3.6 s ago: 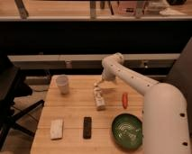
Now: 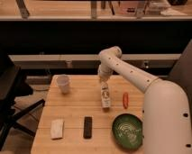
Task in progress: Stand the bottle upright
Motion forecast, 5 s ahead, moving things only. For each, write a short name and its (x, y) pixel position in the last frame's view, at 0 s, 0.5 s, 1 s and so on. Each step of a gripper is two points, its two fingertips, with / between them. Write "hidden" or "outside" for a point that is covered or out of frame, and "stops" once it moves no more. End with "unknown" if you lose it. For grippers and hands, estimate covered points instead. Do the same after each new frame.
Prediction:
white labeled bottle: (105, 96) (107, 94) (109, 93) (108, 93) (107, 89) (105, 84) (99, 80) (94, 77) (92, 76) (89, 76) (88, 76)
robot's right gripper: (102, 81)/(101, 81) (103, 80)/(102, 80) (105, 79)/(104, 79) (104, 78)/(103, 78) (102, 74)/(101, 75) (100, 70)/(99, 71) (94, 66)/(93, 67) (89, 63)/(88, 64) (86, 61)/(83, 65) (88, 60)/(80, 69) (89, 59)/(80, 69)

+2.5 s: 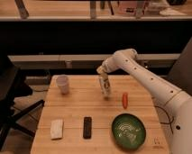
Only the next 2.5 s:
white labeled bottle: (105, 84) (99, 80) (94, 77) (92, 76) (89, 76) (88, 76)
robot's right gripper: (100, 70)/(99, 71) (94, 66)/(93, 67) (89, 63)/(88, 64) (86, 61)/(83, 65) (88, 60)/(80, 69) (89, 59)/(80, 69)

